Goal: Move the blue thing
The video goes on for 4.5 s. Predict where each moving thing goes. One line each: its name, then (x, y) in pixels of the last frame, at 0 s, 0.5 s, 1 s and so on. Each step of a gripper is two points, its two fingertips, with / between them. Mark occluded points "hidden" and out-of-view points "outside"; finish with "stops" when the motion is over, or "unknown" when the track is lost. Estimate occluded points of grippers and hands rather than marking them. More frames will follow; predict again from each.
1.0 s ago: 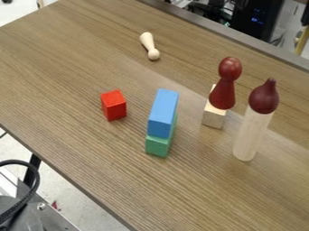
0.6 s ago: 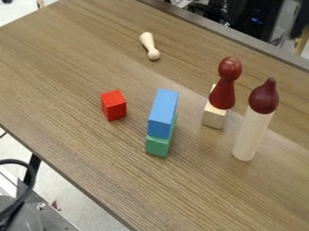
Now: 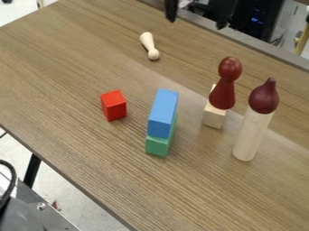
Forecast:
blue rectangular block: (163, 114) (163, 114) (163, 114) (163, 114) (163, 114) (164, 101) (166, 89) (188, 65) (191, 57) (183, 60)
black robot gripper: (171, 22)/(219, 29) (160, 42)/(203, 54) (154, 76)/(195, 87) (145, 91)/(186, 100) (134, 107)/(176, 115) (143, 98)/(178, 105) (152, 89)/(180, 95) (176, 65)/(199, 70) (179, 57)/(201, 63) (165, 62)/(195, 70)

